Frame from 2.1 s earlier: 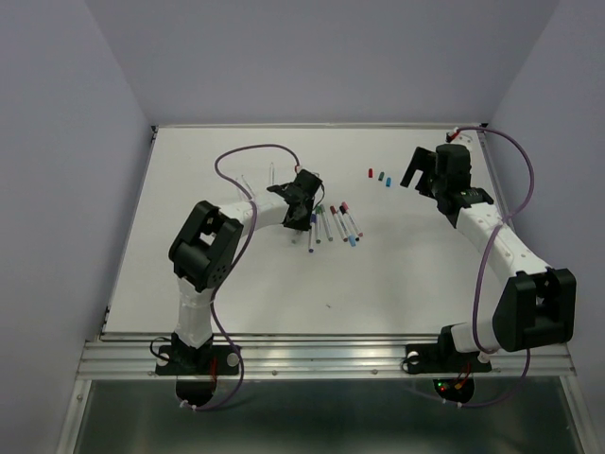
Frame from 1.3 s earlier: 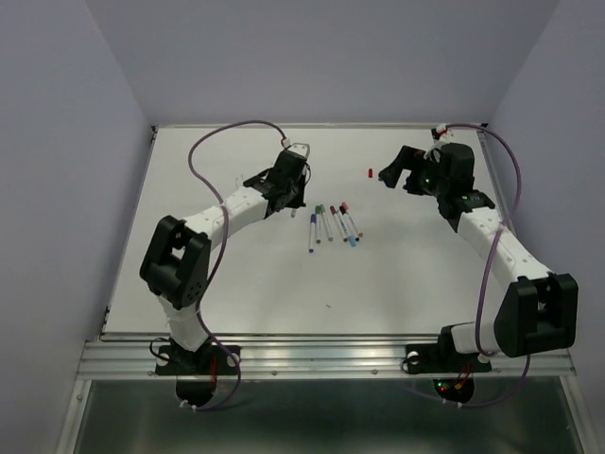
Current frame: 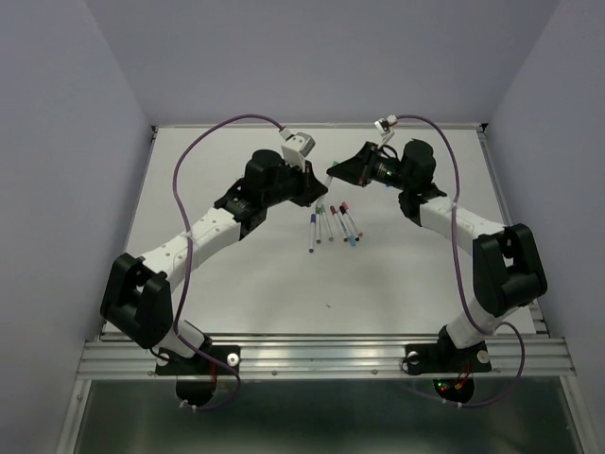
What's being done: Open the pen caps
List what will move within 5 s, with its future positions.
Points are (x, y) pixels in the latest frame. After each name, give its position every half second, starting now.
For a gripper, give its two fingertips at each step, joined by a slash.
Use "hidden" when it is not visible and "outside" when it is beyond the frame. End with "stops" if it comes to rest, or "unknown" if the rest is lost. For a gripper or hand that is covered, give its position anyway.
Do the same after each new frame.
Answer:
white pen with light green end: (325, 187) (330, 183) (332, 181) (331, 180) (330, 178) (330, 177) (329, 178) (318, 211) (300, 203) (279, 189) (263, 180)
robot's left gripper: (326, 188)/(326, 188) (325, 193)/(325, 193) (316, 191)/(332, 197) (324, 181)/(340, 188) (334, 179)/(335, 179) (334, 179)/(336, 179) (334, 180)/(336, 181) (322, 208)/(325, 208) (309, 223)/(312, 223) (271, 195)/(274, 195) (258, 183)/(260, 182)
robot's right gripper: (328, 168)/(329, 168) (327, 166)/(329, 166) (327, 164)/(328, 164) (327, 162)/(328, 162) (326, 160)/(328, 160) (326, 157)/(329, 157) (330, 154)/(330, 154) (338, 145)/(339, 145) (382, 122)/(384, 122) (399, 170)/(401, 171) (399, 185)/(401, 186)

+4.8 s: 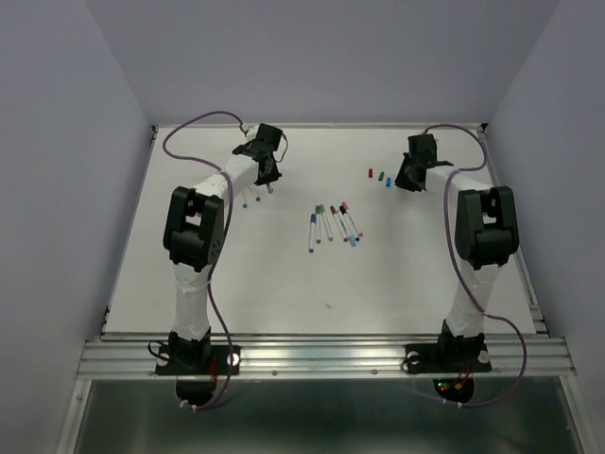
white pen with dark blue end: (312, 235) (312, 235) (312, 235) (312, 235) (312, 235) (312, 235) (312, 235) (311, 234) (309, 233) (312, 225) (319, 212)
robot's left gripper: (265, 181)/(268, 180) (256, 181)/(259, 180) (256, 182)/(260, 181) (254, 186)/(265, 183) (268, 191)/(296, 187) (288, 219)/(316, 220) (291, 230)/(316, 233) (292, 232)/(314, 235) (302, 233)/(309, 234) (302, 231)/(305, 232) (319, 191)/(321, 192)
robot's right gripper: (399, 183)/(402, 184) (395, 186)/(401, 188) (392, 179)/(406, 184) (403, 161)/(421, 169) (401, 164)/(429, 177) (402, 165)/(429, 178) (402, 165)/(429, 178) (402, 165)/(430, 178) (404, 165)/(432, 178) (395, 166)/(423, 177) (349, 168)/(363, 170)

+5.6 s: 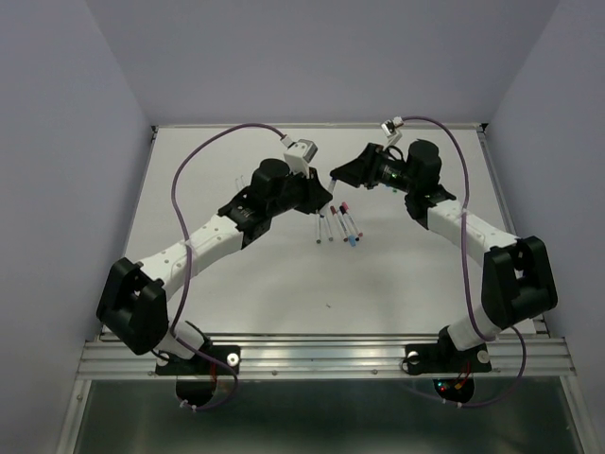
white pen with dark blue end: (328, 196) (328, 196) (328, 208) (319, 237) (280, 203) (261, 185) (253, 185) (252, 181) (251, 184) stops
dark blue pen cap: (335, 176) (336, 175) (344, 166) (389, 116) hidden (404, 190) stops
robot's left gripper: (329, 194)/(331, 195) (329, 193)/(331, 194) (327, 201)/(329, 201) (323, 242)/(326, 242) (282, 199)/(284, 199) (261, 186)/(264, 185) (252, 188)/(254, 187) (251, 183)/(253, 183) (251, 182)/(253, 182) (245, 186)/(260, 182) (256, 180)/(284, 174)
robot's right gripper: (330, 173)/(337, 172) (331, 169)/(332, 168) (331, 172)/(332, 172) (385, 109)/(387, 110) (394, 164)/(397, 165) (405, 186)/(408, 187) (403, 187)/(411, 189) (396, 174)/(424, 183) (403, 166)/(433, 176) (406, 165)/(436, 176) (408, 166)/(438, 177)

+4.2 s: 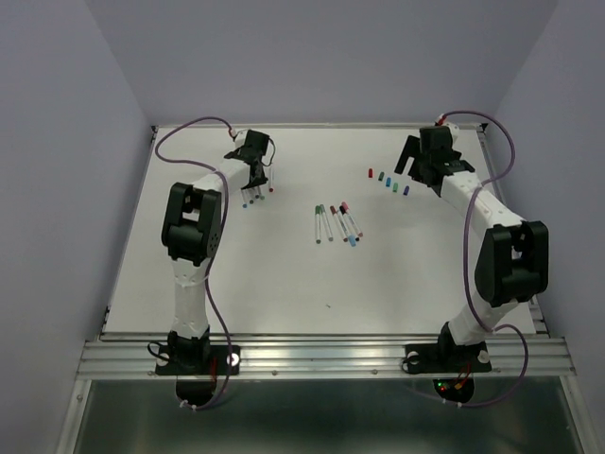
white pen with dark green end: (318, 225) (318, 225) (318, 225) (318, 225) (317, 225) (313, 223) (308, 212) (314, 182) (332, 191) stops
dark green pen cap: (318, 210) hidden hidden hidden hidden hidden hidden (319, 163) (340, 171) stops
robot's left gripper: (248, 185)/(255, 183) (240, 186)/(266, 179) (280, 197)/(308, 196) (292, 220)/(320, 223) (298, 223)/(320, 227) (306, 224)/(314, 226) (300, 221)/(300, 221) (318, 183)/(318, 183) (332, 193)/(332, 193) stops
robot's right gripper: (405, 168)/(435, 178) (406, 166)/(436, 176) (408, 166)/(438, 177) (408, 168)/(438, 179) (408, 168)/(439, 179) (409, 168)/(439, 179) (398, 165)/(428, 174) (352, 169)/(368, 171) (340, 165)/(348, 162) (337, 169)/(339, 168) (337, 164)/(337, 164)

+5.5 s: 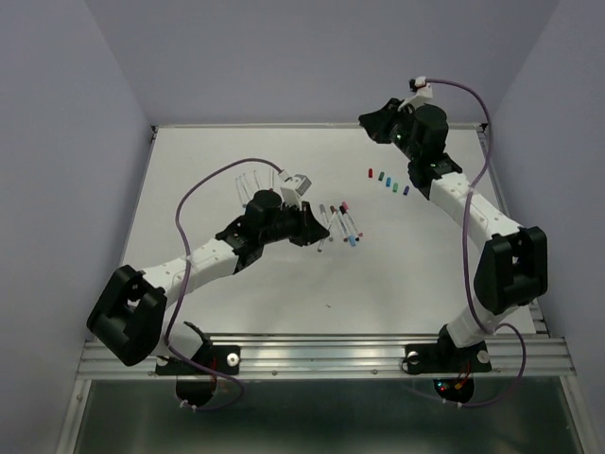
white pen with dark green end: (327, 232) (304, 206) (270, 193) (264, 185) stops
robot's left gripper: (326, 230)/(327, 230) (309, 211)/(309, 211) (271, 193)/(271, 193) (264, 184)/(265, 184) (263, 176)/(264, 176) (263, 177)/(264, 177) (255, 181)/(274, 176) (274, 184)/(302, 179) (305, 218)/(333, 217) (311, 221)/(330, 221) (315, 223)/(319, 223)
robot's right gripper: (358, 117)/(361, 117) (374, 137)/(377, 138) (382, 187)/(385, 187) (379, 187)/(390, 188) (374, 177)/(404, 180) (379, 177)/(409, 180) (379, 176)/(410, 180) (383, 180)/(414, 185) (389, 182)/(420, 188) stops

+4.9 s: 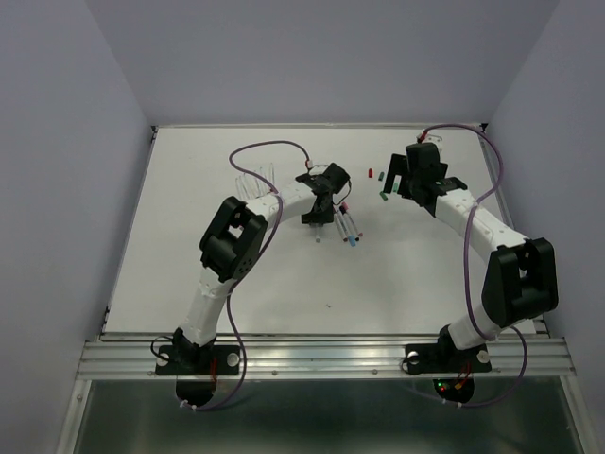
white pen with grey end: (318, 224) (316, 225) (323, 184) (332, 190) (337, 194) (339, 192) (339, 188) (339, 190) (338, 190) (330, 233) (309, 207)
grey pen cap: hidden hidden (327, 164) (338, 169) (343, 174) (343, 172) (342, 167) (344, 170) (343, 169) hidden hidden
robot's left gripper: (311, 223)/(322, 223) (315, 223)/(317, 223) (324, 181)/(326, 181) (333, 186)/(334, 187) (339, 192)/(340, 193) (340, 185)/(341, 185) (341, 182)/(342, 183) (341, 186)/(342, 186) (340, 187)/(342, 188) (330, 227)/(331, 227) (296, 202)/(297, 202)
robot's right gripper: (392, 185)/(423, 191) (393, 182)/(425, 189) (351, 171)/(374, 171) (340, 172)/(352, 166) (335, 172)/(338, 170) (335, 173)/(337, 171) (336, 166)/(338, 166) (333, 167)/(339, 165) (336, 163)/(337, 163) (373, 110)/(376, 110) (377, 169)/(380, 169)

